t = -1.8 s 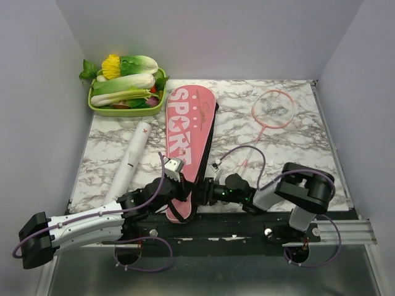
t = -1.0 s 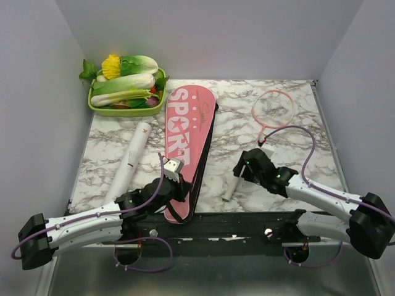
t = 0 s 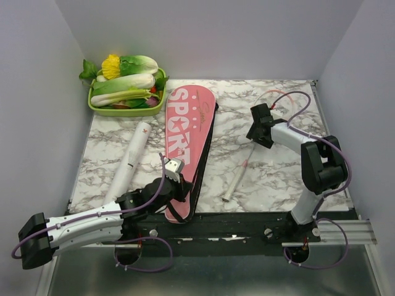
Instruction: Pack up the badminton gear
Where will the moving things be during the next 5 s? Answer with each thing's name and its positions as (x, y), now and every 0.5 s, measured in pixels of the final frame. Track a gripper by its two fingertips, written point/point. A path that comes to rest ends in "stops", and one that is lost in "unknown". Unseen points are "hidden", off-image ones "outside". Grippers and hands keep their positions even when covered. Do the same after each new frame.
pink badminton racket: (257, 144) (257, 144) (257, 144) (257, 145) (257, 147) (247, 164) (245, 179) (238, 184) (221, 170) (209, 157) (201, 148)
pink SPORT racket bag: (188, 148) (188, 148) (188, 148) (188, 148) (188, 148) (190, 146) (191, 142) (191, 141) (191, 141) (190, 142) (189, 143)
robot's left gripper: (193, 183)/(193, 183) (192, 183)/(192, 183) (192, 184)/(192, 184) (192, 184)/(192, 184) (192, 184)/(192, 184) (196, 179)/(196, 179) (196, 165)/(196, 165) (197, 165)/(197, 165) (197, 166)/(197, 166) (197, 171)/(197, 171) (197, 175)/(197, 175)
robot's right gripper: (253, 138)/(264, 144) (255, 140)/(262, 143) (257, 140)/(259, 141) (257, 143)/(257, 143) (258, 146)/(258, 146) (248, 163)/(248, 163) (250, 175)/(250, 175) (238, 182)/(238, 182) (223, 172)/(223, 172) (208, 151)/(208, 151) (201, 141)/(202, 141)

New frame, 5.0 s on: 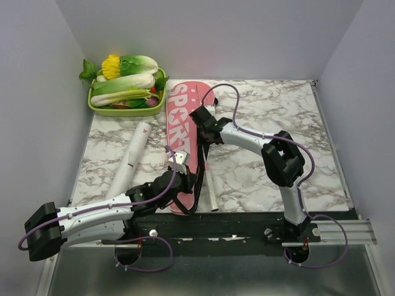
pink badminton racket: (201, 148) (202, 148) (200, 148) (200, 148) (196, 145) (192, 144) (189, 146) (189, 146) (189, 146) hidden hidden
robot's left gripper: (197, 175)/(197, 175) (198, 176)/(198, 176) (195, 176)/(195, 176) (195, 177)/(195, 177) (194, 179)/(194, 179) (194, 178)/(194, 178) (194, 178)/(194, 178) (194, 179)/(194, 179) (194, 179)/(194, 179) (194, 181)/(194, 181) (170, 174)/(183, 173)
robot's right gripper: (201, 141)/(202, 141) (205, 147)/(215, 147) (214, 174)/(225, 173) (214, 197)/(223, 195) (207, 188)/(211, 187) (195, 187)/(201, 188) (194, 183)/(205, 183) (204, 191)/(208, 191) (193, 194)/(196, 194) (186, 197)/(188, 197) (187, 198)/(190, 198)

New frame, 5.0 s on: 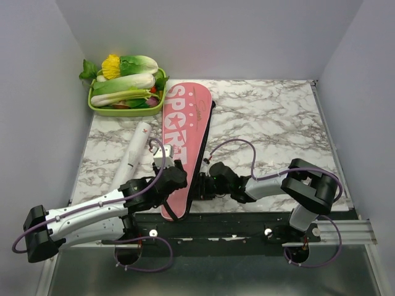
pink SPORT racket bag: (185, 146) (185, 146) (185, 146) (186, 145) (187, 145) (187, 145) (187, 145) (187, 145) (187, 145) (199, 148) (211, 152)
robot's left gripper: (174, 173)/(186, 173) (149, 182)/(150, 182) (159, 188)/(159, 188) (167, 185)/(167, 185) (167, 183)/(167, 183) (170, 177)/(170, 177) (188, 174)/(188, 174) (191, 179)/(191, 179) (190, 182)/(190, 182) (208, 189)/(208, 189) (216, 200)/(216, 200)
robot's right gripper: (187, 198)/(189, 198) (188, 198)/(191, 198) (187, 198)/(190, 197) (182, 199)/(184, 198) (190, 193)/(199, 193) (220, 157)/(233, 161) (212, 121)/(224, 127) (204, 116)/(215, 123) (207, 117)/(210, 119) (220, 123)/(220, 123) (244, 139)/(244, 139)

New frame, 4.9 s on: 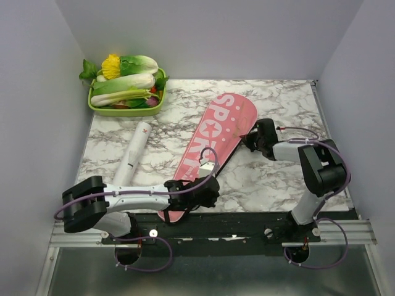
pink SPORT racket bag: (210, 152) (220, 151) (225, 148) (224, 146) (222, 148) (220, 146) (211, 135) (207, 131) stops
white shuttlecock tube: (127, 165) (127, 165) (127, 165) (127, 165) (127, 165) (127, 165) (111, 162) (97, 160) stops
robot's left gripper: (216, 199)/(216, 199) (208, 195)/(208, 195) (200, 178)/(200, 178) (203, 178)/(203, 178) (219, 159)/(219, 159) (220, 154)/(220, 154) (201, 139)/(201, 139) (202, 145)/(202, 145) stops
robot's right gripper: (242, 138)/(242, 138) (254, 152)/(254, 152) (260, 158)/(264, 169) (270, 150)/(280, 160) (272, 151)/(286, 157) (270, 154)/(284, 160) (263, 153)/(277, 157) (261, 147)/(270, 148) (261, 147)/(267, 147) (261, 148)/(265, 148) (262, 148)/(262, 148)

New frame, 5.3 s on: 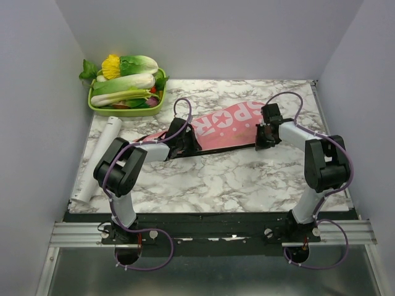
pink SPORT racket bag: (206, 131) (205, 132) (205, 133) (208, 133) (229, 128) (235, 127) (235, 127) (236, 128) (240, 130) (239, 137) (239, 143)
robot's left gripper: (201, 148)/(201, 148) (201, 148)/(201, 148) (201, 148)/(201, 148) (195, 147)/(195, 147) (171, 151)/(174, 151) (149, 153)/(155, 150) (150, 153)/(157, 150) (157, 149)/(157, 149) (162, 152)/(162, 152) (172, 165)/(172, 165) (176, 169)/(176, 169)
robot's right gripper: (256, 149)/(256, 149) (229, 154)/(229, 154) (201, 160)/(201, 160) (208, 158)/(208, 158) (242, 144)/(242, 144) (244, 147)/(244, 147) (243, 147)/(243, 147) (242, 149)/(242, 149) (212, 157)/(212, 157) (180, 180)/(180, 180) (171, 194)/(171, 194)

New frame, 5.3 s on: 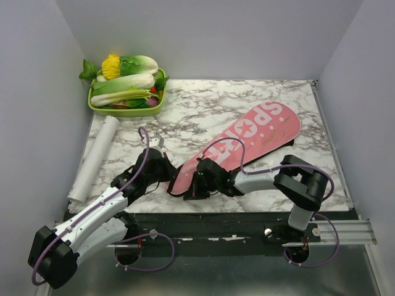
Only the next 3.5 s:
pink SPORT racket bag: (240, 145) (256, 142) (259, 139) (259, 139) (264, 140) (268, 150) stops
robot's left gripper: (177, 170)/(177, 170) (196, 187)/(199, 188) (206, 186)/(211, 188) (204, 177)/(209, 179) (210, 173)/(214, 175) (205, 174)/(210, 176) (203, 176)/(207, 178) (185, 162)/(203, 167)
robot's right gripper: (185, 198)/(185, 198) (208, 199)/(208, 199) (214, 195)/(214, 195) (214, 196)/(214, 196) (206, 197)/(206, 197) (196, 197)/(196, 197) (201, 197)/(210, 199) (210, 176)/(229, 175)

